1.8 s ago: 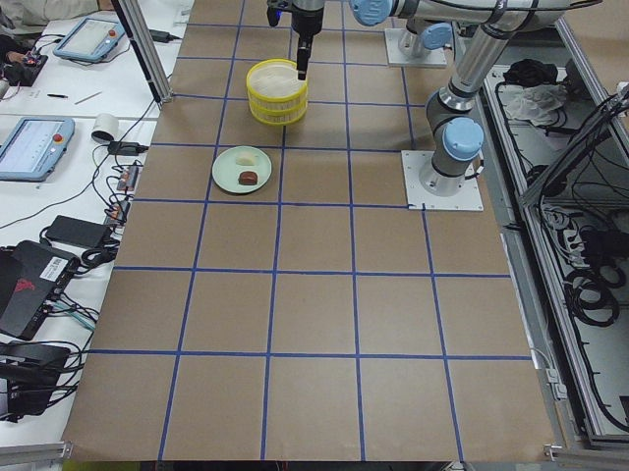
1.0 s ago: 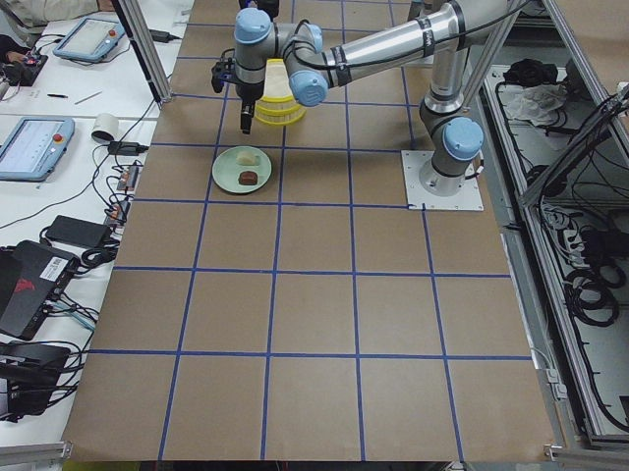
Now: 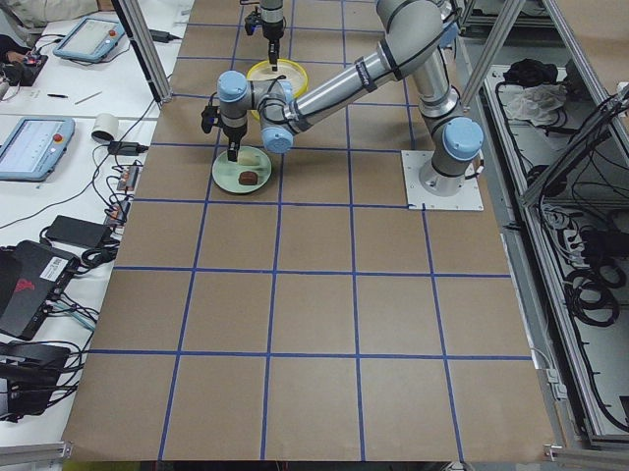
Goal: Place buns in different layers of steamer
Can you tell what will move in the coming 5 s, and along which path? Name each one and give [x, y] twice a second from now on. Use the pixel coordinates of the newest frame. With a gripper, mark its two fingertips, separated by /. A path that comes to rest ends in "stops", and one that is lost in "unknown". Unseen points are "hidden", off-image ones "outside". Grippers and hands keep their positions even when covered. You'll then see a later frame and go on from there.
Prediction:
white bun: [246, 158] [246, 158] [246, 158] [246, 150] [249, 123] [251, 96] [256, 88] [262, 92] [269, 97] stops
yellow steamer layer: [277, 85] [278, 63] [279, 41] [281, 23] [285, 13] [290, 4] [292, 0] [292, 0] [292, 0] [292, 0] [290, 7]
left gripper: [232, 161]/[234, 150] [236, 162]/[238, 152] [241, 162]/[241, 154] [245, 155]/[245, 147] [248, 127]/[248, 120] [250, 99]/[251, 93] [256, 90]/[256, 85] [262, 94]/[262, 88] [269, 98]/[269, 92] [266, 95]/[267, 86] [256, 121]/[257, 112]
right gripper: [274, 71]/[274, 61] [277, 48]/[277, 41] [280, 26]/[280, 21] [282, 11]/[282, 7] outside outside outside outside outside outside outside

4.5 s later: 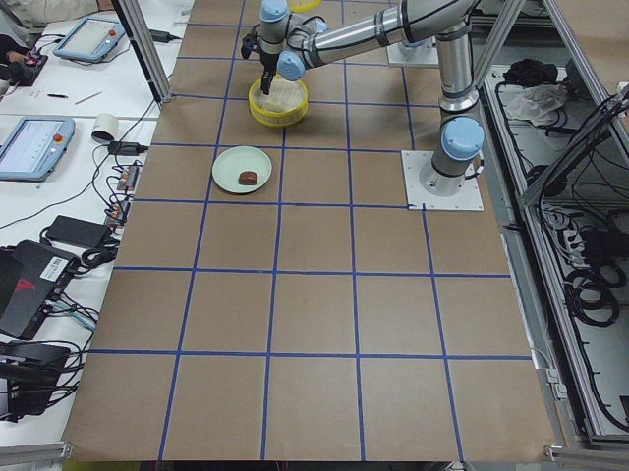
brown bun: [248, 178] [248, 178] [248, 178] [248, 178] [248, 178] [248, 177] [248, 177] [247, 175] [244, 164] [246, 151] [249, 137]
yellow steamer layer: [292, 0] [290, 7] [289, 14] [284, 33] [276, 60] [275, 69] [276, 75] [277, 80] [277, 82] stops
left gripper: [265, 94]/[266, 85] [255, 124]/[256, 115] [245, 153]/[246, 144] [242, 172]/[243, 162] [243, 181]/[244, 170] [245, 182]/[246, 172] [246, 181]/[247, 173] [247, 179]/[247, 172] [243, 168]/[244, 161] [245, 154]/[246, 148] [247, 141]/[249, 134]
right gripper: outside outside outside outside [276, 47]/[276, 43] [278, 51]/[278, 47] [280, 56]/[280, 52] [281, 61]/[281, 57] stops

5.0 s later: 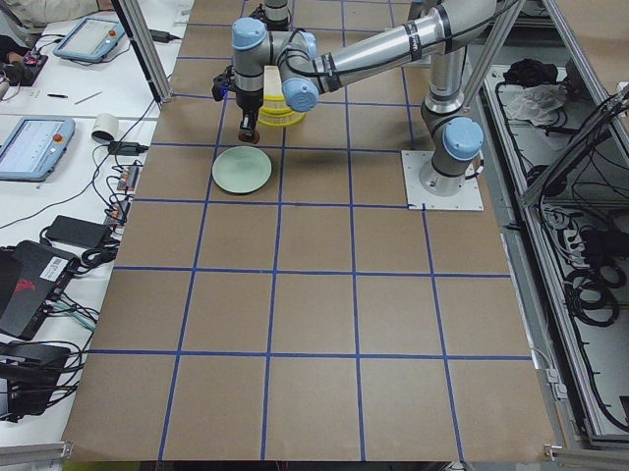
brown bun: [249, 136] [249, 138] [249, 139] [251, 124] [254, 106] [261, 86] [272, 68] [277, 68] [282, 69] stops
left gripper: [248, 140]/[249, 133] [248, 142]/[249, 135] [248, 143]/[249, 136] [250, 128]/[252, 122] [254, 110]/[255, 103] [261, 90]/[261, 83] [271, 72]/[271, 65] [268, 78]/[268, 70] [265, 85]/[266, 76] [267, 87]/[268, 78] [276, 85]/[277, 76]

